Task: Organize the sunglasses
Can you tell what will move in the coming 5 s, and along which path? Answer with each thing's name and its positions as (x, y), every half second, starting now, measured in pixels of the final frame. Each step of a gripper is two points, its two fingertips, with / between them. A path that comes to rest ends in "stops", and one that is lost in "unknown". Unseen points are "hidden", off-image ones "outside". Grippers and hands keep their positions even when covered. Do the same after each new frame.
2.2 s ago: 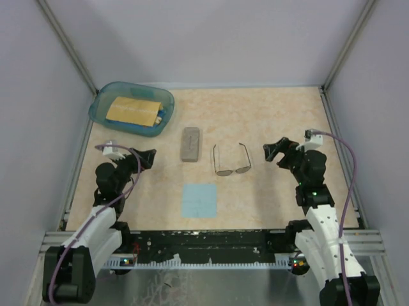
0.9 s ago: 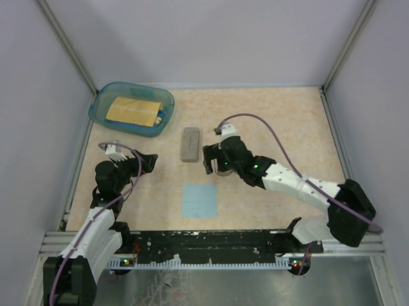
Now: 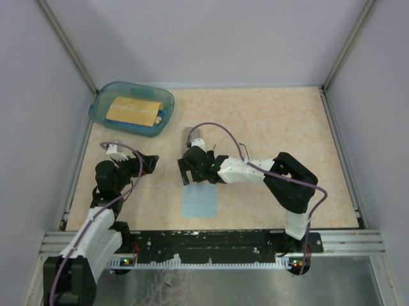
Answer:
thin-framed sunglasses: (232, 163) (236, 162) (246, 161) (258, 158) (265, 157) stops
robot's left gripper: (142, 158)/(157, 156) (142, 158)/(157, 156) (144, 159)/(159, 157) (147, 160)/(161, 159) (155, 161)/(169, 160) (158, 159)/(173, 158) (145, 155)/(161, 151) (146, 158)/(162, 154) (153, 161)/(169, 158) stops
robot's right gripper: (185, 179)/(205, 172) (193, 178)/(214, 172) (207, 172)/(228, 168) (220, 166)/(241, 165) (225, 164)/(246, 163) (206, 153)/(227, 151) (179, 153)/(199, 150) (184, 155)/(204, 152) (198, 157)/(218, 151) (196, 154)/(213, 146) (196, 156)/(209, 149)

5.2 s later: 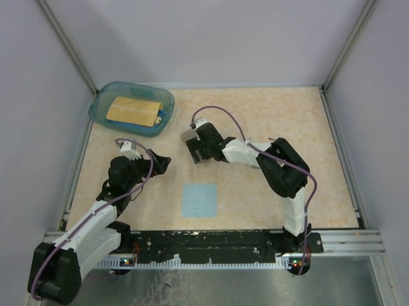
robot's left gripper: (154, 161)/(170, 158) (154, 160)/(170, 158) (154, 160)/(170, 158) (154, 160)/(170, 158) (154, 160)/(170, 158) (154, 159)/(170, 157) (154, 159)/(170, 157) (157, 159)/(172, 157) (169, 160)/(180, 158) (183, 161)/(188, 157) (177, 149)/(186, 148)

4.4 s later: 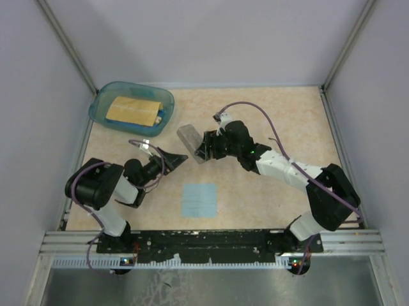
gray glasses case with green lining: (194, 144) (198, 148) (202, 152) (199, 151) (196, 150) (197, 150) (198, 150) (199, 150) (201, 150) (199, 151) (195, 150)
robot's left gripper: (182, 161)/(187, 156) (180, 149)/(187, 149) (168, 157)/(181, 154) (170, 161)/(185, 159) (176, 156)/(191, 154) (176, 156)/(192, 155) (176, 156)/(192, 155) (177, 157)/(193, 155) (178, 157)/(194, 156) (178, 158)/(194, 157) (178, 161)/(194, 159)
robot's right gripper: (197, 152)/(208, 149) (199, 156)/(211, 154) (204, 159)/(216, 156) (203, 159)/(214, 156) (198, 157)/(210, 155) (199, 158)/(210, 157) stops

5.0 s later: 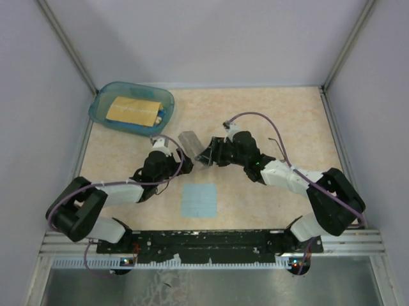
robot's left gripper: (177, 163)/(194, 161) (173, 161)/(190, 159) (167, 163)/(183, 160) (167, 162)/(183, 160) (170, 157)/(187, 155) (175, 153)/(191, 152) (176, 154)/(193, 153) (177, 153)/(193, 152) (178, 154)/(194, 152) (179, 156)/(195, 154) (178, 159)/(194, 156)

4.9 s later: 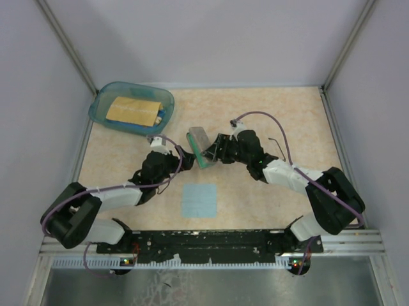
robot's left gripper: (178, 158)/(195, 155) (177, 160)/(194, 158) (169, 156)/(186, 153) (162, 159)/(180, 157) (162, 160)/(180, 157) (163, 161)/(181, 158) (162, 160)/(181, 157) (162, 159)/(180, 156) stops
robot's right gripper: (202, 154)/(212, 154) (196, 152)/(204, 153) (201, 150)/(210, 151) (206, 153)/(214, 153) (207, 154)/(214, 154) (209, 154)/(216, 154) (212, 150)/(219, 151) (213, 149)/(222, 151) (216, 146)/(227, 147) (217, 143)/(230, 142) (210, 139)/(224, 134)

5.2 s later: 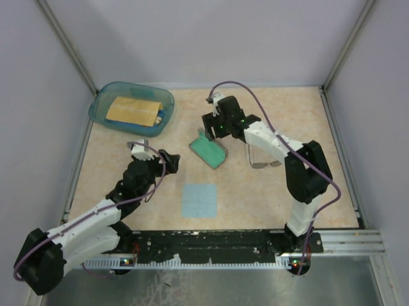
gray glasses case with green lining: (208, 149) (208, 149) (208, 149) (210, 151) (213, 153) (212, 147) (211, 140) (211, 138) (211, 138) (210, 140) (207, 147)
robot's right gripper: (206, 136)/(219, 130) (204, 139)/(215, 133) (205, 140)/(214, 134) (207, 139)/(212, 136) (211, 142)/(213, 140) (207, 142)/(209, 139) (200, 136)/(201, 132) (198, 141)/(205, 130) (198, 134)/(208, 124) (198, 144)/(206, 137) (198, 157)/(206, 149)

